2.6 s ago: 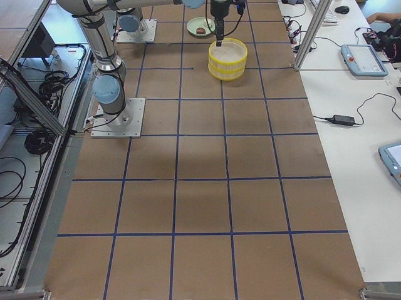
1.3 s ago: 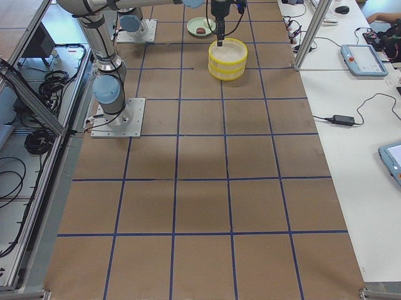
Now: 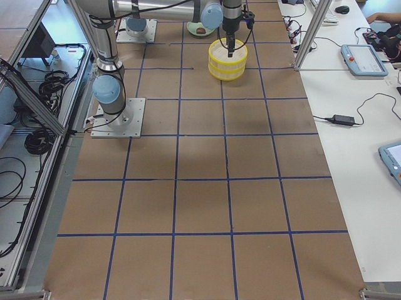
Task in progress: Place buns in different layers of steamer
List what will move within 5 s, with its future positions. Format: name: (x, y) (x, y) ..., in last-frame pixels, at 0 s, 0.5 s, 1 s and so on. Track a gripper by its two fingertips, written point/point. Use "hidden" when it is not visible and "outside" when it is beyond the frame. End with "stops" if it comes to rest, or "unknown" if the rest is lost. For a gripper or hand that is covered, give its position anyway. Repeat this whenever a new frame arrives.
yellow steamer layer: (227, 55) (227, 55) (227, 54) (227, 52) (228, 54) (229, 66) (229, 77) (230, 80) (232, 73) (233, 65) (233, 53)
right gripper: (230, 57)/(230, 54) (232, 65)/(232, 61) (232, 67)/(232, 63) (231, 64)/(231, 62) (231, 66)/(231, 64) (233, 78)/(233, 76) (236, 90)/(236, 88) (237, 94)/(237, 92) (237, 86)/(237, 84) (237, 78)/(237, 76) (234, 66)/(234, 64)
left gripper: outside (214, 26)/(214, 24) (217, 28)/(217, 25) (221, 31)/(221, 28) (225, 34)/(225, 31) (226, 39)/(226, 36) (227, 44)/(227, 41) (227, 45)/(227, 41) (224, 38)/(224, 35) (221, 31)/(221, 28) (211, 27)/(211, 24)

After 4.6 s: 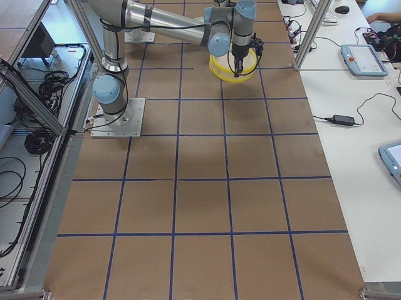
yellow steamer layer: (233, 64) (233, 52) (229, 50) (228, 51) stops
right gripper: (237, 77)/(237, 75) (233, 64)/(233, 62) (229, 62)/(229, 60) (227, 62)/(227, 60) (227, 63)/(227, 61) (227, 64)/(227, 61) (227, 64)/(227, 62) (230, 63)/(230, 60) (231, 61)/(231, 58) (226, 55)/(226, 52) (221, 49)/(221, 46)
left gripper: (221, 30)/(221, 27) (210, 27)/(210, 23) (205, 30)/(205, 26) (203, 31)/(203, 28) (203, 31)/(203, 28) (204, 30)/(204, 27) (204, 29)/(204, 27) (212, 30)/(212, 27) (220, 31)/(220, 29) (225, 36)/(225, 33) (230, 41)/(230, 38)

